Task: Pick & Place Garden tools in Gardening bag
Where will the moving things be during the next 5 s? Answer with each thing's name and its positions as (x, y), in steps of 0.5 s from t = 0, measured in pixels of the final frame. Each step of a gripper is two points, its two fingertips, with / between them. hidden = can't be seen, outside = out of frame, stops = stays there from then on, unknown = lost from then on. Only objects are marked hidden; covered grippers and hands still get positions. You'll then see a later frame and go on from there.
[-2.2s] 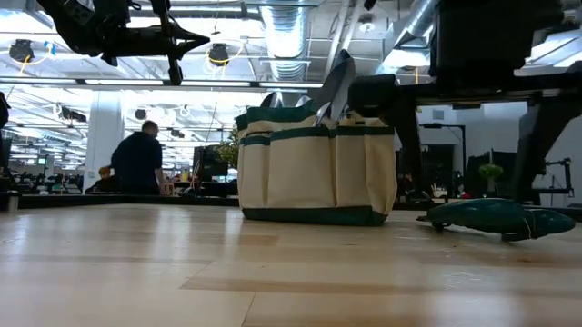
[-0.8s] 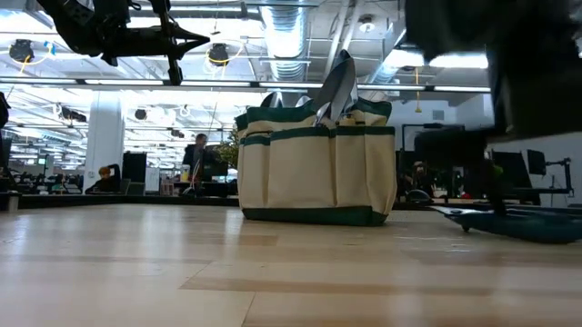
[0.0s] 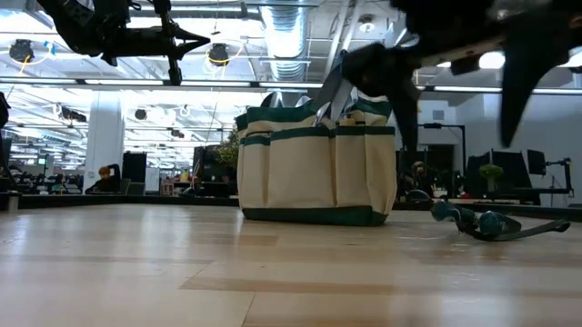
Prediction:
green pruning shears: (491, 223) (498, 223) (524, 223) hidden hidden hidden hidden hidden (547, 221) stops
robot's right gripper: (503, 141)/(415, 148) (507, 223)/(428, 215) (513, 230)/(446, 223) (490, 227)/(477, 226) (530, 138)/(519, 141) outside outside outside (565, 211)/outside (524, 196)/(549, 196) (522, 228)/(546, 227)

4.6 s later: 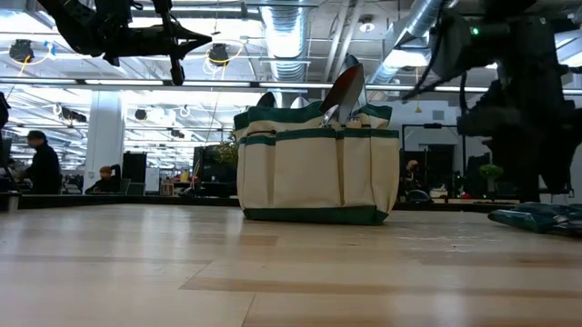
green pruning shears: (547, 220) (542, 220) (519, 202) (431, 112) (393, 59) (387, 54) (375, 51) (368, 22) (402, 55) (377, 52) (365, 74)
robot's right gripper: (529, 195)/(552, 194) (533, 237)/(554, 235) (503, 223)/(509, 223) (424, 117)/(428, 120) (380, 41)/(382, 43) (380, 30)/(381, 33) (368, 29)/(369, 32) (357, 12)/(358, 15) (396, 30)/(396, 34) (367, 28)/(368, 31) (355, 49)/(356, 51)

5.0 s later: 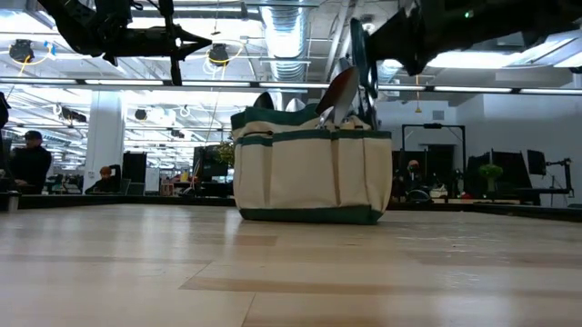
green pruning shears: (365, 74) (356, 86) (346, 98) (346, 105) (345, 106) (343, 103) (346, 102) (356, 110) (365, 119) (354, 118) (333, 120)
beige and green gardening bag: (311, 164) (298, 165) (285, 165) (285, 165) (285, 165) (285, 165) (285, 165) (286, 164) (286, 163) (282, 162) (272, 161)
robot's right gripper: (355, 49)/(356, 51) (335, 68)/(336, 69) (334, 64)/(338, 67) (336, 75)/(342, 78) (327, 70)/(329, 75) (328, 77)/(329, 83) (335, 62)/(337, 73) (356, 93)/(356, 102) (363, 91)/(364, 93) (357, 97)/(358, 98) (322, 71)/(323, 73)

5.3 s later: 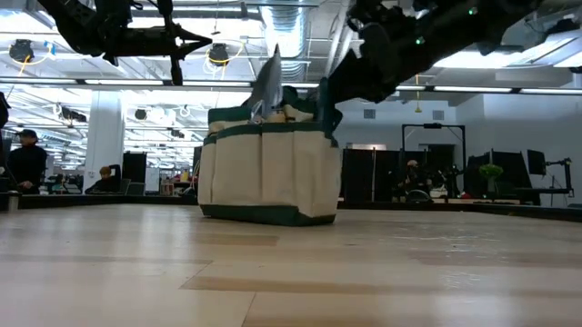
robot's left gripper: (208, 31)/(208, 31) (208, 31)/(208, 31) (208, 31)/(208, 30) (208, 31)/(208, 30) (208, 31)/(208, 30) (199, 11)/(198, 10) (165, 5)/(165, 5) outside (143, 51)/(143, 51) (181, 68)/(181, 68) (182, 50)/(182, 50)
robot's right gripper: (316, 102)/(317, 103) (325, 109)/(327, 109) (324, 94)/(324, 93) (326, 98)/(324, 94) (318, 49)/(316, 50) outside (417, 3)/(418, 14) (419, 43)/(419, 43) (435, 46)/(435, 46) (444, 43)/(444, 43) (448, 46)/(448, 46)

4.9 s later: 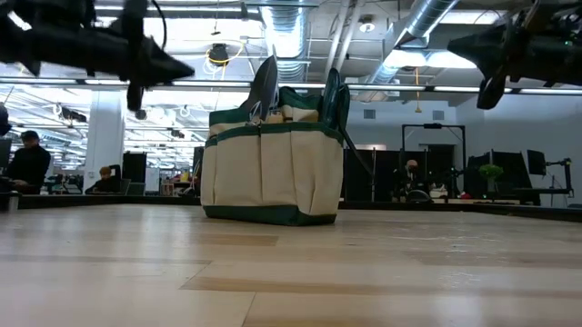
robot's left gripper: (190, 64)/(190, 64) (144, 47)/(144, 47) (142, 68)/(142, 68) (161, 101)/(161, 101) (156, 87)/(156, 86) stops
robot's right gripper: (447, 43)/(447, 43) (447, 58)/(447, 58) (443, 77)/(443, 77) (441, 102)/(441, 102) stops

